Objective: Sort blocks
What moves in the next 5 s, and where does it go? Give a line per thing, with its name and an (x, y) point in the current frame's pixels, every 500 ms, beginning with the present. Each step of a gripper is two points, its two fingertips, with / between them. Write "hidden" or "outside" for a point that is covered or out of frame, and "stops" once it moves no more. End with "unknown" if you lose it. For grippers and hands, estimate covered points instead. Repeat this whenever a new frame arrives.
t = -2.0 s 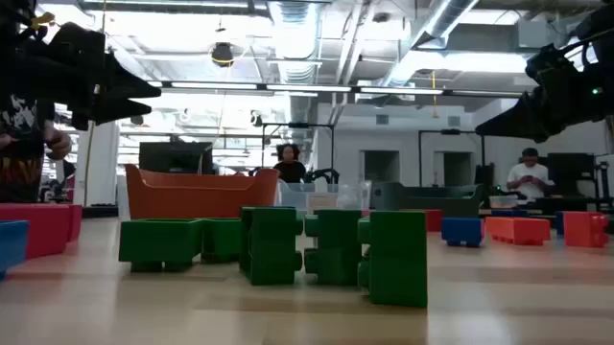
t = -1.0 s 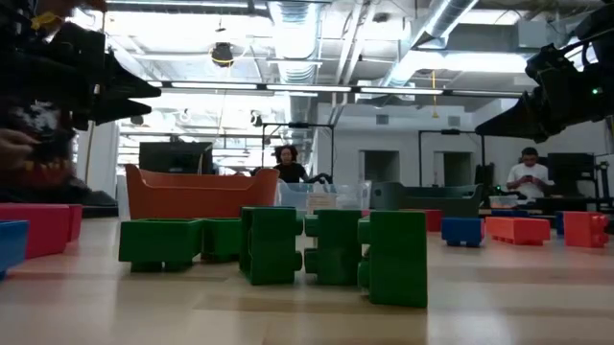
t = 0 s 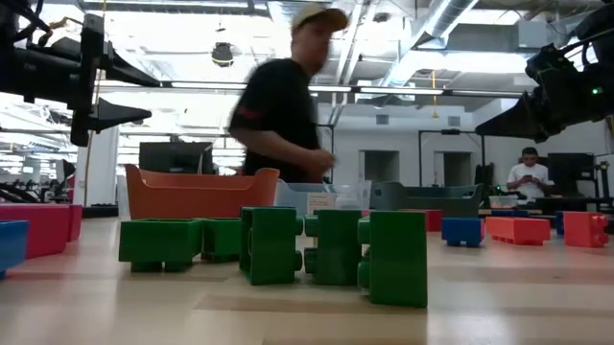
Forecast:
robot's left gripper: (151, 117)/(159, 91) (153, 118)/(160, 89) (153, 119)/(159, 86) (153, 120)/(159, 87) (156, 75)/(157, 42) (154, 36)/(148, 2) (160, 34)/(162, 6) (156, 35)/(164, 6) (158, 33)/(166, 4) (159, 46)/(166, 21) (158, 47)/(164, 18)
robot's right gripper: (478, 132)/(478, 133) (478, 132)/(478, 132) (475, 122)/(475, 122) (474, 121)/(475, 121) (475, 123)/(475, 123) (475, 122)/(475, 122) (477, 125)/(477, 129) (484, 124)/(488, 134) (460, 103)/(465, 113) (488, 133)/(497, 139) (493, 171)/(528, 171)

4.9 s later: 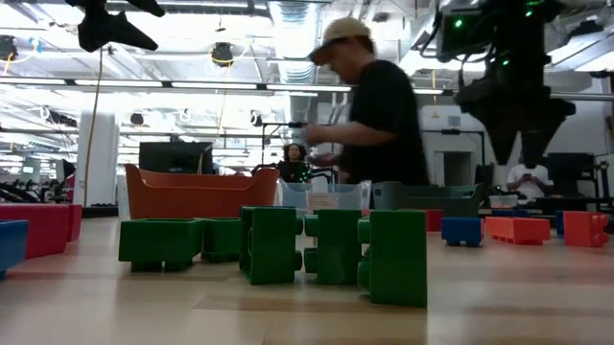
blue block: (513, 218) (513, 218) (503, 210) (451, 167) (426, 171) hidden hidden hidden hidden hidden hidden
blue block: (572, 223) (572, 223) (572, 223) (572, 223) (572, 223) (572, 223) (572, 223) (572, 223) (570, 223) (531, 208) (440, 144)
robot's right gripper: (500, 167)/(530, 168) (486, 209)/(525, 210) (499, 227)/(527, 228) (461, 185)/(465, 186) (418, 172)/(422, 173) (408, 176)/(424, 177) (463, 151)/(487, 155) (557, 189)/(602, 191) (561, 230)/(608, 232) (505, 210)/(509, 212) (430, 142)/(435, 145)

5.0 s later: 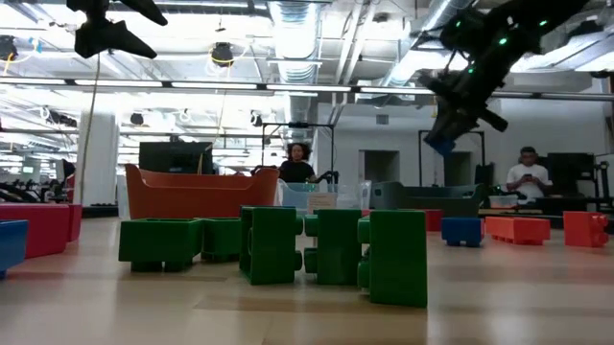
blue block: (440, 144) (435, 171) hidden hidden hidden hidden hidden hidden hidden hidden hidden
red block: (42, 224) (42, 224) (42, 224) (42, 224) (42, 224) (51, 196) (139, 159) (183, 167) (173, 186) hidden hidden
robot's left gripper: (157, 55)/(167, 27) (151, 56)/(159, 26) (41, 75)/(16, 18) (38, 158)/(13, 140) (38, 220)/(9, 230) (32, 226)/(19, 228) (181, 127)/(186, 117) (178, 198)/(184, 195) (201, 151)/(210, 140) (99, 81)/(92, 49) outside
robot's right gripper: (430, 142)/(435, 145) (419, 177)/(427, 179) (402, 133)/(417, 137) (416, 55)/(427, 63) (419, 48)/(429, 57) (418, 46)/(427, 55) (415, 50)/(424, 60) (404, 47)/(416, 59) (407, 40)/(418, 51) stops

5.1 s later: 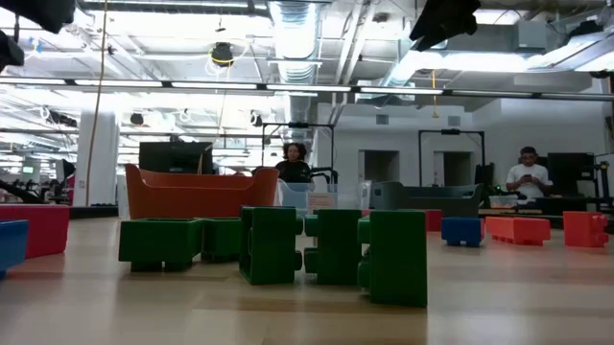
blue block: hidden hidden hidden hidden (173, 59) (303, 9) (298, 5) (294, 2) (299, 5) (303, 5) (324, 4)
robot's left gripper: outside outside outside outside (169, 78)/(169, 60) (301, 22)/outside (300, 1)/outside (287, 4)/outside (294, 13)/outside (298, 15)/outside (296, 25)/outside
robot's right gripper: (409, 40)/(417, 50) (408, 29)/(415, 41) (407, 30)/(416, 43) (407, 30)/(416, 43) outside/(387, 2) outside outside outside outside (311, 1)/(296, 9) (323, 5)/(316, 10)

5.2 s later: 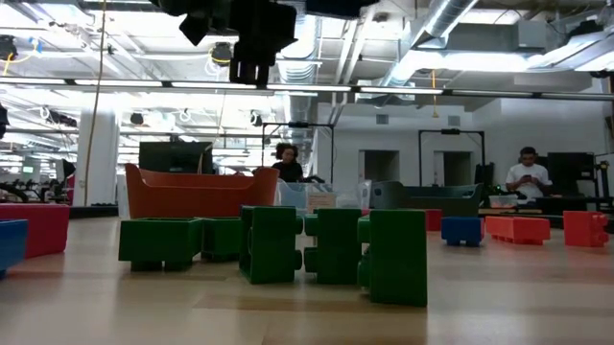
blue block: (334, 3) (393, 118) (426, 165) (425, 195) hidden hidden hidden hidden hidden hidden hidden
red block: (29, 231) (29, 231) (29, 231) (29, 231) (29, 231) (29, 231) (25, 230) (80, 185) (171, 134) (173, 170) (171, 189)
robot's left gripper: (293, 38)/outside (295, 71)/(307, 24) (230, 79)/(247, 47) (142, 54)/(143, 3) (4, 80)/outside outside/(43, 130) outside/(46, 238) (101, 167)/(121, 161) (182, 141)/(193, 138) (168, 177)/(176, 176) (191, 158)/(208, 152)
robot's right gripper: (342, 6)/(334, 12) (392, 126)/(392, 129) (424, 168)/(429, 170) (420, 202)/(428, 203) (406, 139)/(417, 143) (404, 83)/(413, 88) (399, 77)/(407, 83) (395, 68)/(402, 76) (370, 31)/(378, 44) (382, 46)/(393, 57) (383, 49)/(393, 59)

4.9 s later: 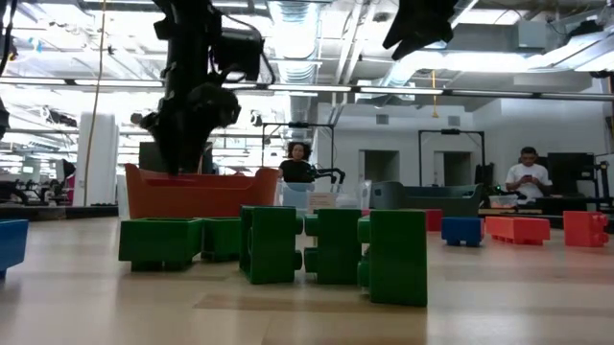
small dark green block: hidden hidden hidden hidden hidden hidden hidden hidden hidden (204, 110) (268, 101)
robot's left gripper: (173, 171)/(190, 167) (171, 94)/(176, 75) outside outside outside outside outside outside outside (256, 85)/(266, 75) (246, 135)/(256, 131)
robot's right gripper: (383, 49)/(393, 59) (386, 48)/(394, 58) (380, 43)/(389, 53) (380, 42)/(389, 53) (379, 41)/(389, 54) (379, 41)/(390, 54) (379, 41)/(390, 54) (379, 42)/(390, 54) (379, 43)/(389, 55) (379, 68)/(383, 78) (388, 56)/(391, 72)

